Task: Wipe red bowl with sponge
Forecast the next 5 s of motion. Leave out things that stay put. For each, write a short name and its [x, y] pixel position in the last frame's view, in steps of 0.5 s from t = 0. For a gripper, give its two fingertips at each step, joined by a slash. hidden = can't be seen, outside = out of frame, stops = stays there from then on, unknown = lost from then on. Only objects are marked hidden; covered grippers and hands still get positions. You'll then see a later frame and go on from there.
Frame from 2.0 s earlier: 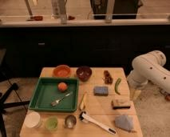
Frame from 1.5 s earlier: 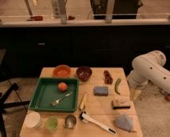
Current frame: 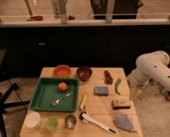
robot's right gripper: [131, 99]/[126, 80] [127, 99]/[124, 81] [125, 99]/[123, 81] [122, 100]/[120, 82] [113, 100]/[113, 82] [107, 98]/[108, 81] [106, 98]/[107, 81] [107, 98]/[107, 80] [106, 98]/[107, 81] [106, 95]/[107, 80] [106, 96]/[106, 80]

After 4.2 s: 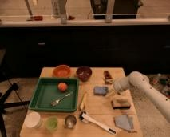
blue sponge: [101, 91] [101, 91] [101, 91] [101, 91] [101, 91] [101, 91] [101, 91] [101, 90] [100, 87] [98, 82] [96, 79]
robot's right gripper: [106, 97]/[107, 81] [106, 95]/[106, 80] [106, 96]/[106, 81] [105, 96]/[105, 82] [105, 97]/[105, 82] [104, 95]/[104, 85] [104, 92]/[104, 88] [104, 92]/[104, 88] [103, 88]/[103, 84] [102, 84]/[102, 79] [99, 79]/[98, 75]

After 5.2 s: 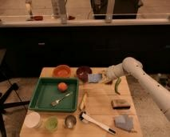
blue sponge: [95, 78] [93, 76] [86, 69] [82, 68] [77, 67] [73, 67] [69, 67] [65, 66] [64, 68] [62, 69] [61, 71]
robot's right gripper: [99, 79]/[99, 75] [98, 78]/[98, 74] [90, 70]/[90, 66] [83, 68]/[83, 64] [80, 68]/[80, 64] [79, 68]/[79, 64] [74, 67]/[73, 63] [70, 67]/[69, 64] [67, 68]/[67, 65] [66, 70]/[65, 67] [65, 72]/[65, 68]

